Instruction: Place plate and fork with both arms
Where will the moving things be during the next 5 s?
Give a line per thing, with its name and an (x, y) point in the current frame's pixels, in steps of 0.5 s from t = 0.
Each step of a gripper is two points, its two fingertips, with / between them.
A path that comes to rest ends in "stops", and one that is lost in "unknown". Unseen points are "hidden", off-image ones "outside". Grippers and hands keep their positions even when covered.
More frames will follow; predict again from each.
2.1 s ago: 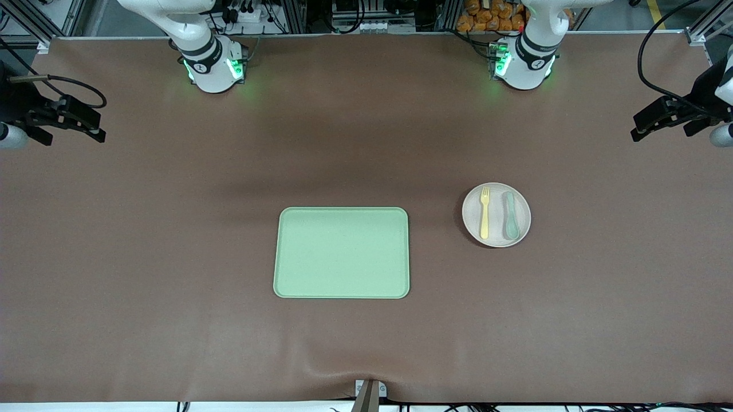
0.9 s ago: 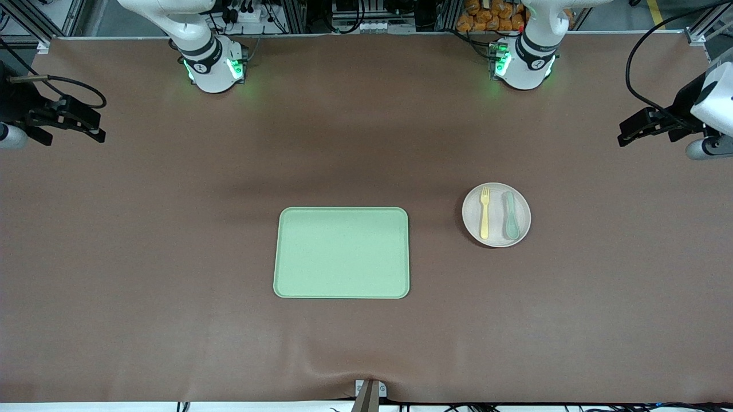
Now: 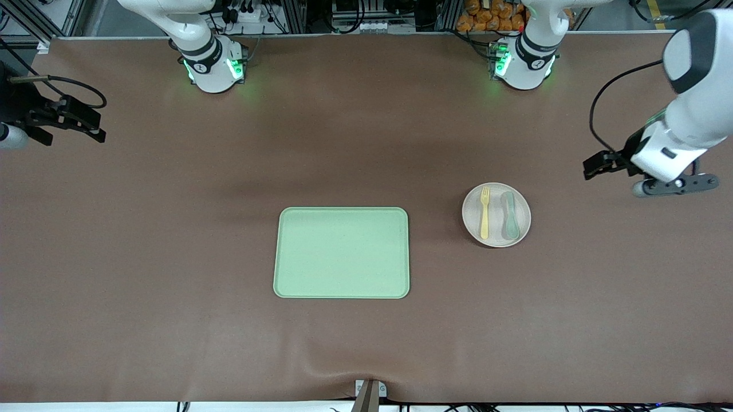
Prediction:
round beige plate: (496, 214) (496, 214) (496, 214) (496, 214) (496, 214) (496, 214) (495, 217) (485, 223) (458, 227) (418, 231) (373, 238)
yellow fork: (484, 213) (484, 213) (484, 213) (484, 213) (484, 213) (484, 213) (484, 217) (476, 223) (449, 227) (409, 229) (366, 236)
pale green spoon: (511, 215) (511, 215) (511, 215) (511, 215) (511, 215) (511, 215) (510, 217) (501, 223) (476, 229) (435, 234) (389, 242)
robot's left gripper: (588, 176)/(628, 172) (550, 197)/(584, 194) (528, 213)/(558, 208) (531, 215)/(557, 209) (527, 211)/(544, 206) (524, 211)/(537, 207) (522, 211)/(526, 209) (517, 212)/(518, 212) (498, 223)/(499, 223) (449, 226)/(451, 226) (404, 237)/(406, 237)

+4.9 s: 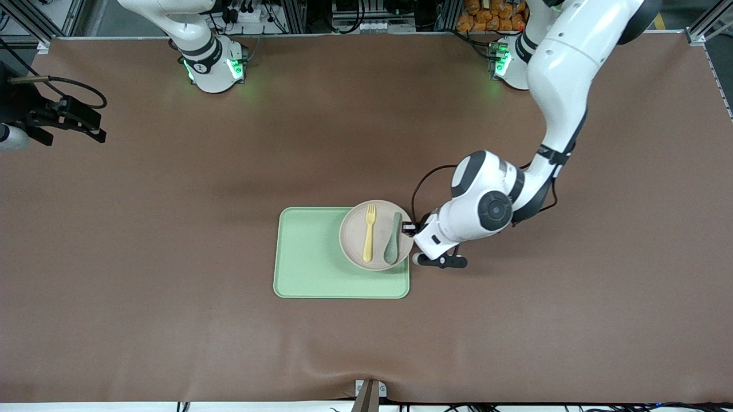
round beige plate: (377, 235) (363, 246) stops
yellow fork: (370, 232) (356, 245) stops
pale green spoon: (393, 239) (379, 248) stops
robot's left gripper: (410, 233)/(411, 234) (395, 242)/(396, 242) (388, 245)/(399, 244) (402, 247)/(435, 243) (526, 227)/(563, 216) (602, 191)/(645, 180) (631, 173)/(676, 162) (636, 161)/(685, 152) (654, 155)/(705, 150) stops
robot's right gripper: (53, 141)/(102, 138) (56, 143)/(104, 140) (65, 146)/(112, 142) (117, 160)/(161, 151) (160, 186)/(202, 175) (233, 216)/(272, 208) (291, 239)/(326, 232) (304, 256)/(337, 251) (323, 254)/(353, 251) (338, 248)/(361, 246) (340, 247)/(360, 245)

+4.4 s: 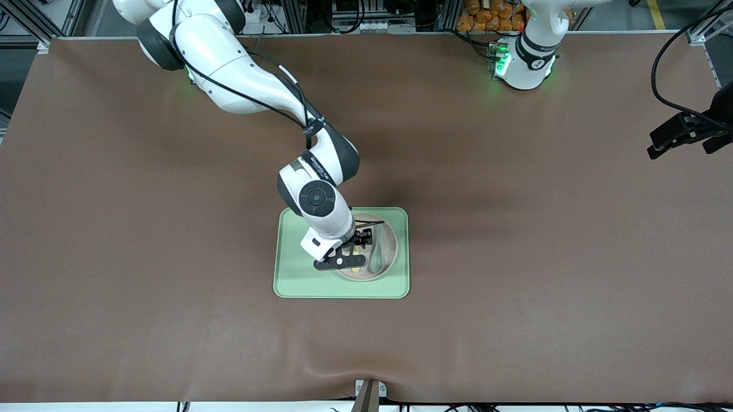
yellow fork: (355, 245) (355, 245) (355, 245) (355, 245) (351, 246) (323, 253) (314, 255) (310, 256) stops
robot's right gripper: (338, 248)/(362, 246) (339, 248)/(360, 246) (345, 244)/(363, 241) (348, 244)/(356, 243) (346, 243)/(350, 243) (320, 260)/(325, 260) (304, 261)/(308, 261) (308, 255)/(313, 255) (299, 254)/(312, 253) (274, 258)/(306, 257) (216, 256)/(251, 257)

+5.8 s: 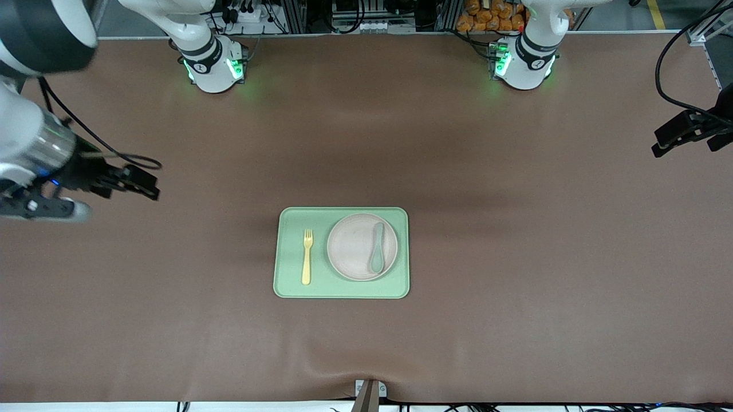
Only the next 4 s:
robot's left gripper: (657, 153)/(708, 147) (647, 137)/(697, 132) (645, 125)/(695, 120) stops
robot's right gripper: (110, 192)/(154, 194) (88, 149)/(134, 152) (73, 149)/(119, 150) (50, 147)/(98, 147) stops

